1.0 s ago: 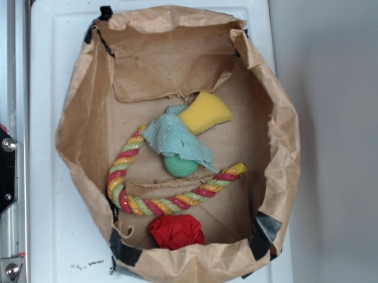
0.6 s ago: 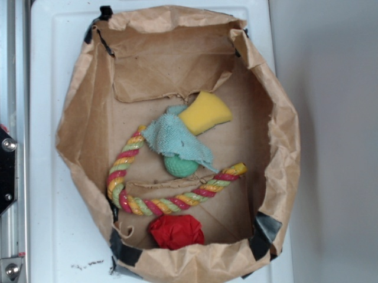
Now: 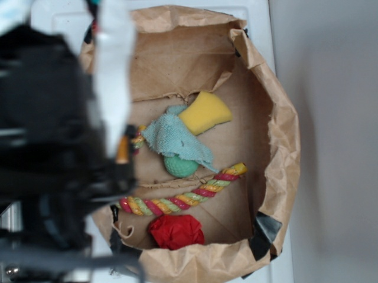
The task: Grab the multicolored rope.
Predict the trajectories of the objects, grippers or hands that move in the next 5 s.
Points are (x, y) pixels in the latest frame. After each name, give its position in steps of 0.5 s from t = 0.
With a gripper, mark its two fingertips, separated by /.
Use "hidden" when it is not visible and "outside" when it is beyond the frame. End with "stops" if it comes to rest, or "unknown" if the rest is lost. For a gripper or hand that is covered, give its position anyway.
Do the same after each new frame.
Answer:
robot's right gripper: (122, 143)/(121, 234) (207, 142)/(208, 215) (220, 138)/(220, 207) (220, 138)/(221, 207) (219, 138)/(219, 195) (226, 170)/(226, 227) (251, 174)/(260, 230) (264, 165)/(277, 220) (257, 144)/(267, 195) (258, 121)/(267, 172) (248, 123)/(259, 173)

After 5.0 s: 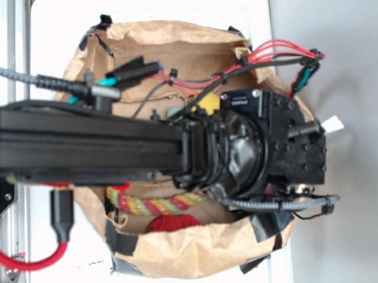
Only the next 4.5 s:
multicolored rope: (157, 186) (151, 184) (151, 184) (150, 184) (150, 183) (149, 183) (151, 173) (155, 156) (154, 160) hidden
light blue cloth: (175, 139) (158, 133) (156, 133) (153, 133) hidden hidden hidden (144, 138) (145, 139) hidden
yellow sponge: (206, 113) (188, 104) (186, 106) (185, 109) hidden hidden hidden (182, 110) (182, 111) hidden
robot's right gripper: (248, 123)/(259, 173) (222, 122)/(236, 171) (219, 127)/(238, 174) (220, 141)/(231, 171) (225, 142)/(233, 162) (229, 139)/(238, 158) (230, 97)/(242, 119) (227, 74)/(241, 98) (237, 96)/(248, 127) (226, 157)/(231, 192)

